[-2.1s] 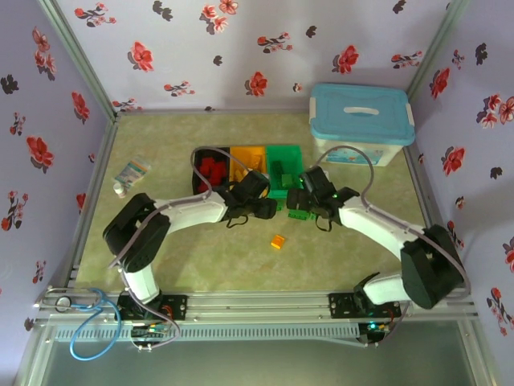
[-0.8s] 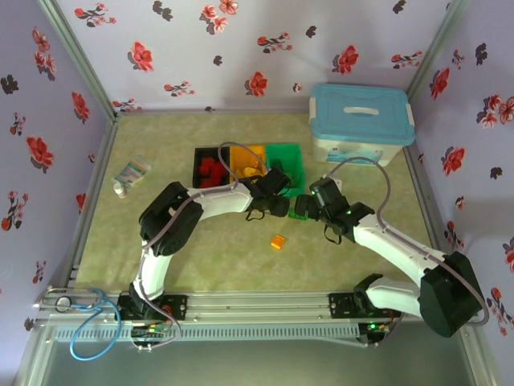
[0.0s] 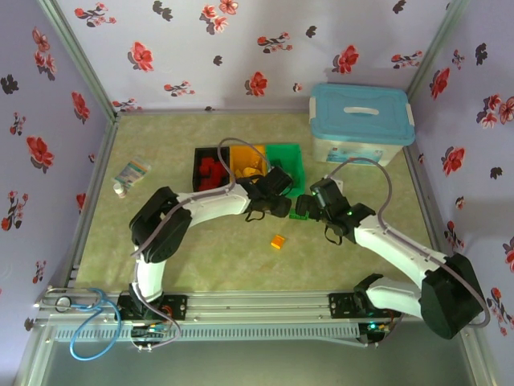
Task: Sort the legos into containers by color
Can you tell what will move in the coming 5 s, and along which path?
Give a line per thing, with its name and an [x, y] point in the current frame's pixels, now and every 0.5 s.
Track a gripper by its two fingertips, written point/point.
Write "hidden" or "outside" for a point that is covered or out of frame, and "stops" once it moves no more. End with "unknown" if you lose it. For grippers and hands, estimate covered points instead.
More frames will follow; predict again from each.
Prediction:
robot's left gripper: [273, 203]/[284, 207] [278, 170]/[290, 174] [276, 144]/[293, 149] [267, 164]/[284, 171] [255, 173]/[273, 178] [249, 182]/[266, 187] [249, 183]/[266, 188] [246, 188]/[263, 192] [244, 191]/[260, 195] [229, 211]/[246, 215] [225, 211]/[242, 213]
robot's right gripper: [304, 203]/[332, 208] [310, 203]/[338, 209] [312, 203]/[340, 211] [312, 207]/[340, 213] [308, 214]/[332, 219] [312, 208]/[329, 211] [310, 210]/[325, 213] [312, 214]/[321, 216] [312, 206]/[320, 208] [301, 177]/[311, 178] [289, 166]/[302, 166]

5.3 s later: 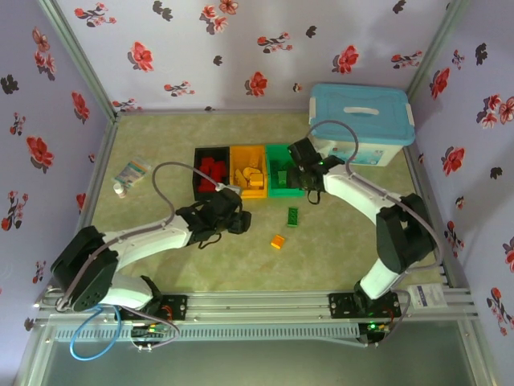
long green lego brick: [292, 216] [292, 216] hidden hidden [293, 179] [293, 179] hidden hidden hidden [293, 179] [293, 179]
robot's left gripper: [229, 214]/[246, 217] [236, 211]/[253, 215] [235, 211]/[252, 215] [234, 211]/[251, 215] [231, 212]/[248, 216] [229, 212]/[246, 215] [247, 222]/[265, 228] [270, 233]/[286, 243] [272, 238]/[284, 247] [274, 240]/[281, 245] [247, 203]/[255, 204]
robot's right gripper: [294, 180]/[311, 181] [287, 210]/[305, 211] [289, 220]/[299, 220] [285, 193]/[294, 193] [283, 160]/[291, 160] [279, 165]/[302, 166] [289, 178]/[314, 181] [295, 184]/[320, 188] [297, 187]/[322, 191] [298, 187]/[323, 192] [299, 192]/[323, 197]

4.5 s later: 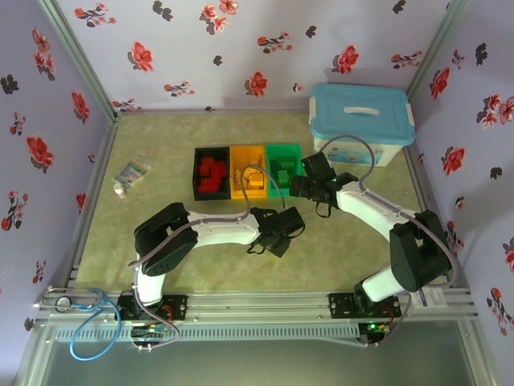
robot's left gripper: [274, 240]/[281, 245] [247, 203]/[255, 204] [233, 186]/[241, 186] [232, 153]/[240, 153] [239, 145]/[247, 144] [237, 147]/[253, 146] [207, 153]/[227, 153] [140, 189]/[173, 184] [134, 208]/[165, 204] [127, 203]/[156, 195] [123, 195]/[151, 185]
robot's right gripper: [298, 187]/[323, 192] [299, 192]/[323, 197] [303, 202]/[327, 208] [307, 206]/[332, 212] [308, 207]/[334, 213] [308, 208]/[333, 214] [316, 194]/[344, 199] [349, 197]/[380, 205] [354, 203]/[385, 211] [364, 194]/[392, 206] [358, 180]/[386, 190]

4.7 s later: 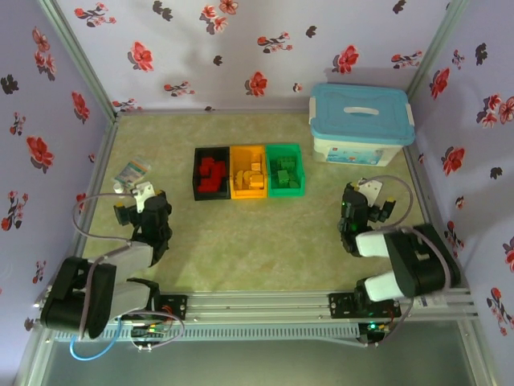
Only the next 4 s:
robot's left gripper: [122, 202]/[151, 193] [125, 192]/[153, 183] [139, 185]/[169, 183] [133, 179]/[161, 175] stops
robot's right gripper: [362, 185]/[389, 197] [357, 177]/[384, 188] stops

